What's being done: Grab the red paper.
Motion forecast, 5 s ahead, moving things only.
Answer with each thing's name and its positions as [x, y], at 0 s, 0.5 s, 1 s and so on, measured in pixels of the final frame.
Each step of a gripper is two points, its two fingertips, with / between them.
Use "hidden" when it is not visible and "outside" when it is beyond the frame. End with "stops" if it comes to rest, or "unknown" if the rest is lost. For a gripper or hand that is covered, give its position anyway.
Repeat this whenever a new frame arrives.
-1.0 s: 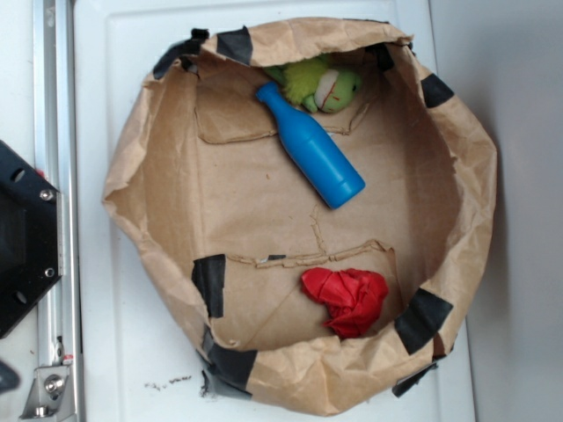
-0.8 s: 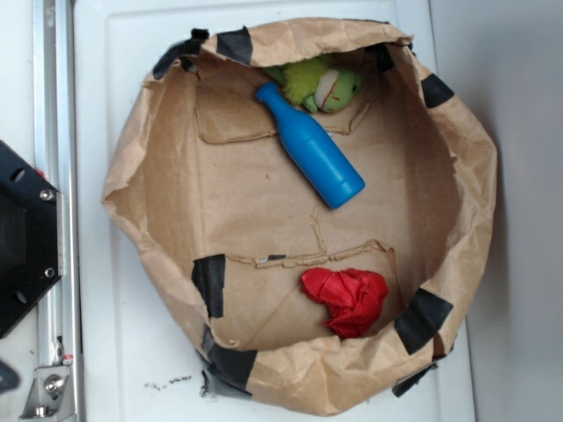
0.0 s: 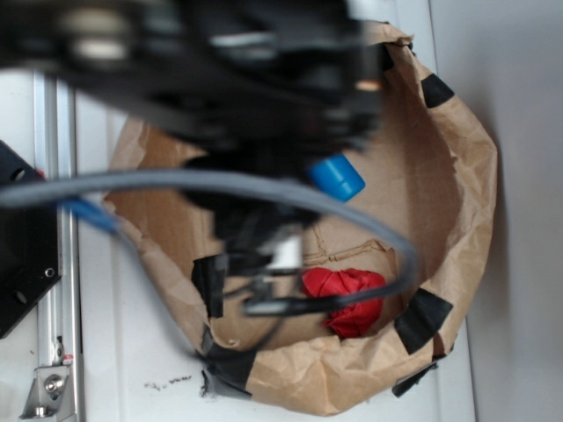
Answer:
robot's right gripper: [262, 134]/[259, 266] [328, 197]/[263, 297] [316, 202]/[245, 274] [345, 229]/[283, 295] [321, 300]/[263, 361] [308, 308]/[258, 373] [289, 323]/[238, 395] [287, 323]/[237, 395] [299, 325]/[245, 399] [320, 312]/[271, 385] [331, 291]/[286, 365]

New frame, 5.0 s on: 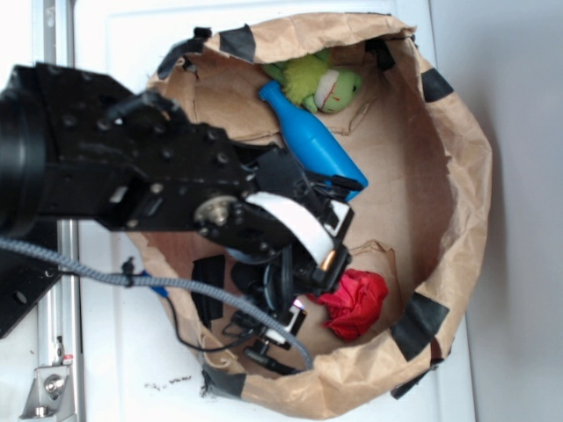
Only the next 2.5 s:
crumpled red paper: [348, 299] [348, 299] [367, 300] [376, 300] [352, 263] [300, 203]
robot's right gripper: [331, 291]/[286, 365] [350, 292]/[304, 368] [372, 301]/[335, 369] [364, 317]/[340, 363] [339, 307]/[326, 336] [263, 240]/[264, 271]

